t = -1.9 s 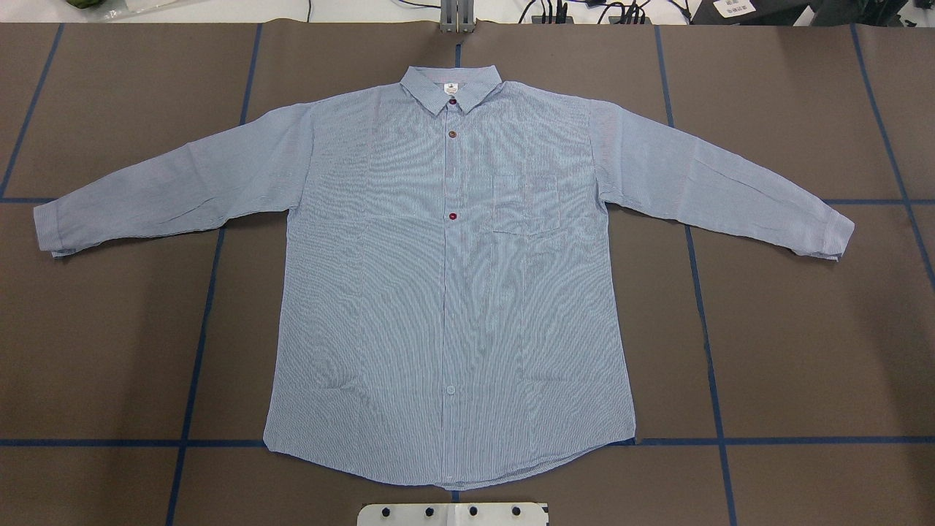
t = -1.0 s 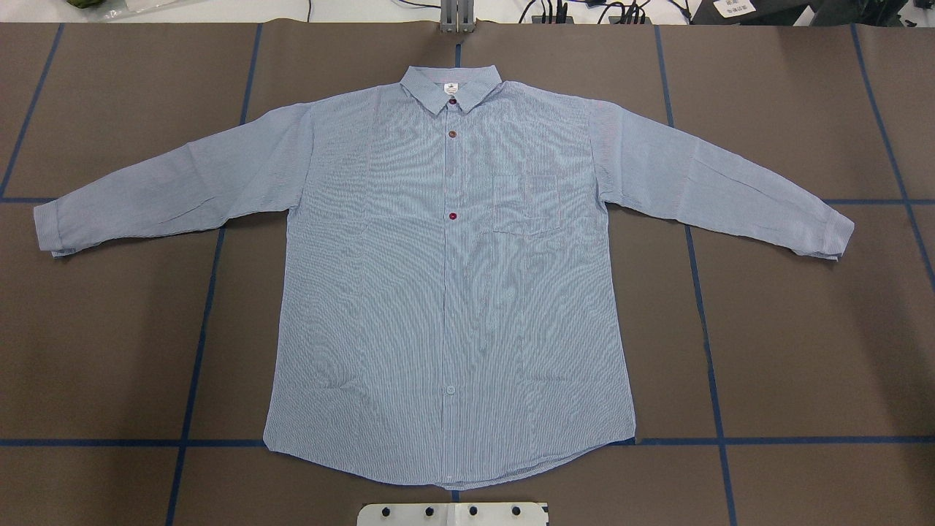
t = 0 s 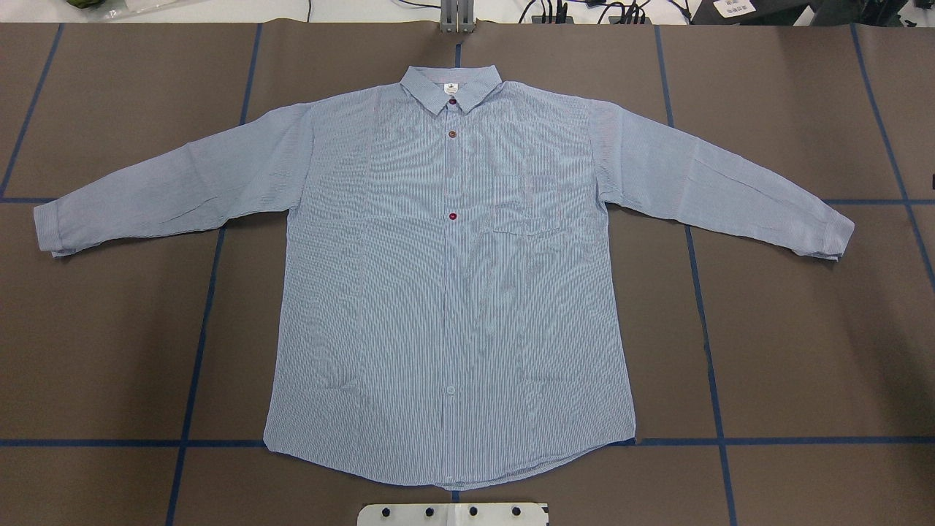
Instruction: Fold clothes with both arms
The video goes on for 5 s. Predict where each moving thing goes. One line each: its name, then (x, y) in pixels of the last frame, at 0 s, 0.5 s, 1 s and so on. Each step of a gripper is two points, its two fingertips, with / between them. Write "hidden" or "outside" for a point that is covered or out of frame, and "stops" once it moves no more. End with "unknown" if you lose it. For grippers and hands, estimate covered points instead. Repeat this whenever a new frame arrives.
light blue striped shirt: (446, 272) (446, 272) (446, 272) (446, 272) (446, 272) (446, 272) (446, 272) (446, 272) (438, 270) (422, 276) (420, 277)
robot's right gripper: outside (845, 195)/(891, 206) (823, 216)/(857, 226) (820, 234)/(846, 240) (822, 241)/(847, 247) (821, 245)/(844, 250) (826, 248)/(836, 250) (810, 222)/(810, 222) (703, 124)/(703, 124) (547, 83)/(548, 83) (444, 111)/(444, 111)

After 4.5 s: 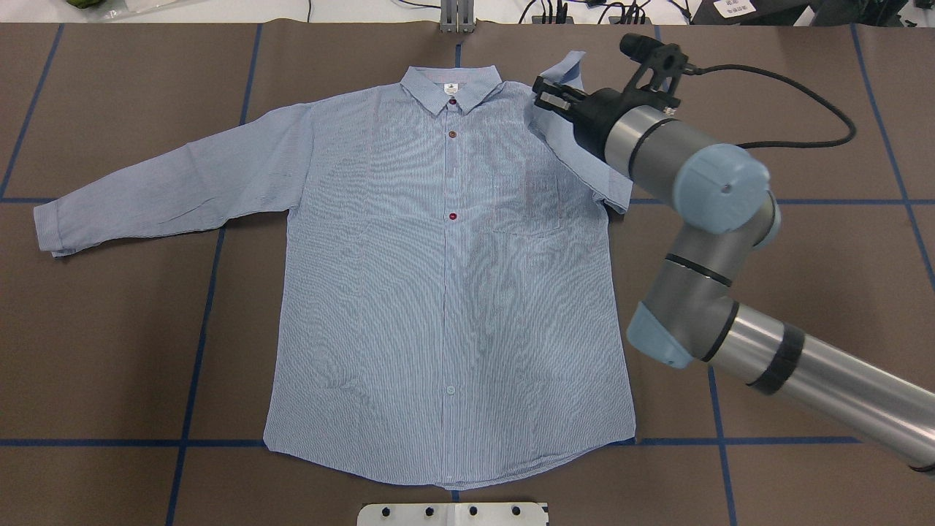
robot's left gripper: outside outside outside outside outside outside outside outside/(32, 205) (22, 225)/(54, 231) (38, 237)/(62, 240) (65, 241)/(66, 241)
robot's right gripper: (538, 83)/(538, 83) (439, 114)/(439, 114) (404, 165)/(404, 165) (376, 177)/(377, 177) (328, 172)/(372, 180) (373, 118)/(431, 131) (532, 96)/(596, 100) (687, 95)/(752, 90) (774, 106)/(837, 99) (791, 113)/(850, 106) (791, 113)/(851, 106)

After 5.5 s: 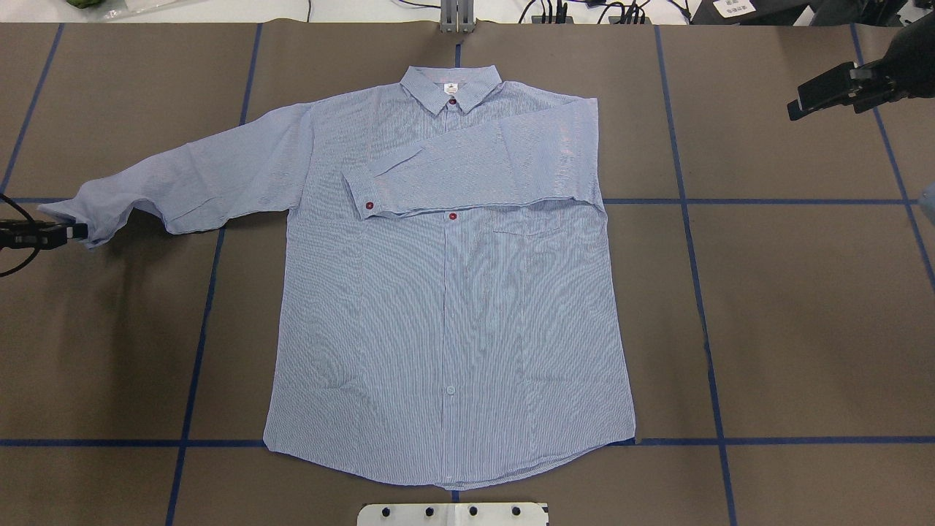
light blue striped shirt: (422, 279) (432, 282) (441, 285) (449, 288) stops
robot's left gripper: (88, 230)/(88, 230) (150, 181)/(150, 182) (303, 149)/(303, 149) (433, 161)/(433, 161) (471, 168)/(471, 168) (490, 188)/(491, 188) (502, 208)/(503, 208) (497, 219)/(521, 226) (449, 224)/(494, 240) (370, 243)/(420, 264) (300, 287)/(352, 301)
robot's right gripper: (791, 113)/(851, 106) (791, 113)/(851, 106) (791, 113)/(851, 106) (791, 112)/(851, 105) (791, 112)/(851, 105) (790, 112)/(851, 105) (790, 110)/(850, 103) (788, 106)/(848, 102) (735, 134)/(796, 137) (655, 233)/(718, 239) (629, 322)/(693, 328)

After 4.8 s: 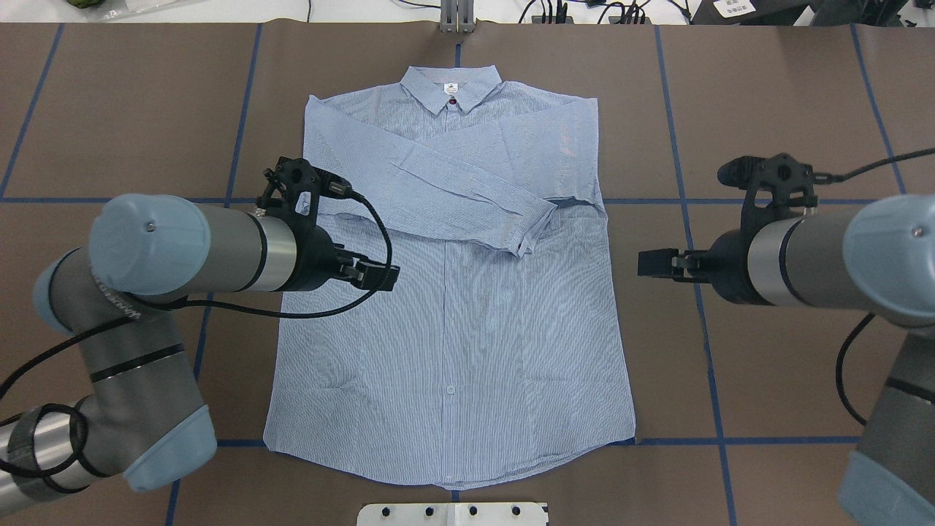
robot's left gripper: (323, 265)/(375, 282) (267, 326)/(319, 339) (252, 391)/(305, 398) (262, 423)/(299, 424) (263, 427)/(297, 429) (268, 431)/(296, 433) (278, 434)/(288, 434) (286, 434)/(286, 434) (295, 433)/(296, 433) (297, 427)/(298, 427) (297, 422)/(298, 422)
robot's right gripper: (635, 298)/(699, 304) (625, 335)/(689, 340) (625, 336)/(689, 341) (624, 336)/(689, 341) (624, 335)/(688, 340) (624, 334)/(689, 339) (625, 332)/(690, 337) (636, 335)/(697, 343) (666, 352)/(721, 362) (655, 389)/(704, 400) (649, 405)/(677, 413)

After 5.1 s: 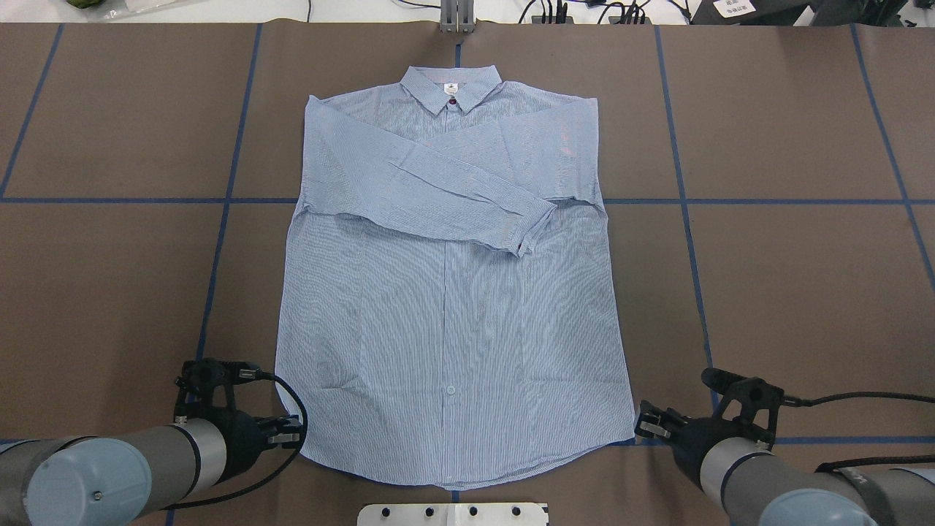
light blue striped shirt: (453, 288) (453, 288) (453, 288) (453, 288) (455, 291) (466, 314) (467, 340) (463, 327) (464, 275) (463, 258) (464, 257)
robot's left gripper: (297, 421)/(298, 421) (298, 419)/(299, 419) (298, 419)/(299, 419) (298, 419)/(298, 419) (300, 419)/(301, 419) (299, 435)/(301, 435) (239, 476)/(241, 476) (280, 387)/(281, 387) (300, 270)/(301, 270) (294, 207)/(295, 207) (329, 191)/(330, 191)
robot's right gripper: (642, 406)/(669, 413) (621, 413)/(642, 419) (622, 420)/(643, 425) (625, 425)/(637, 428) (629, 426)/(630, 426) (668, 437)/(669, 438) (699, 439)/(700, 439) (675, 354)/(675, 355) (672, 231)/(672, 232) (627, 198)/(628, 198) (612, 194)/(613, 194)

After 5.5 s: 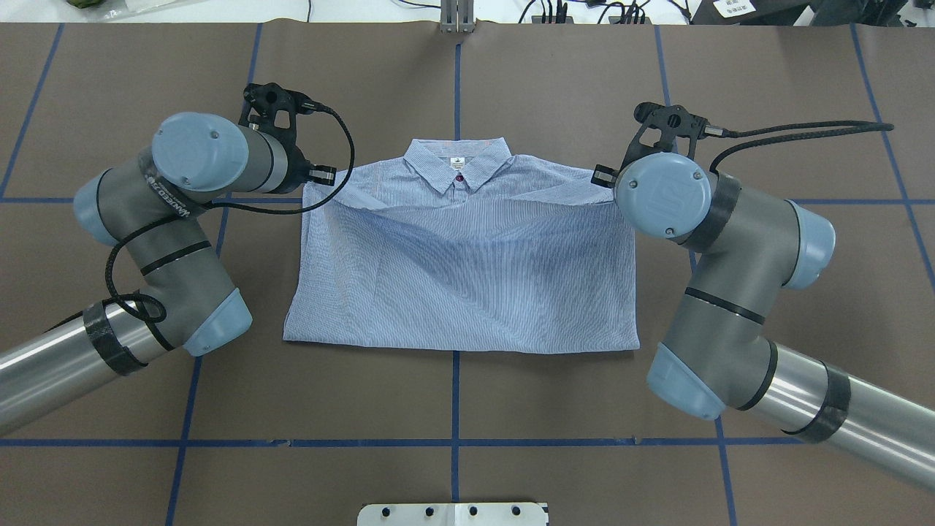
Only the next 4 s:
robot's left gripper: (315, 171)/(316, 171) (309, 167)/(310, 167) (309, 167)/(310, 167) (309, 177)/(327, 183) (255, 212)/(304, 227) (261, 279)/(308, 290) (283, 314)/(323, 321) (290, 328)/(327, 334) (291, 332)/(326, 338)
robot's right gripper: (634, 183)/(634, 184) (629, 179)/(630, 179) (609, 171)/(621, 174) (607, 155)/(642, 164) (605, 152)/(660, 166) stops

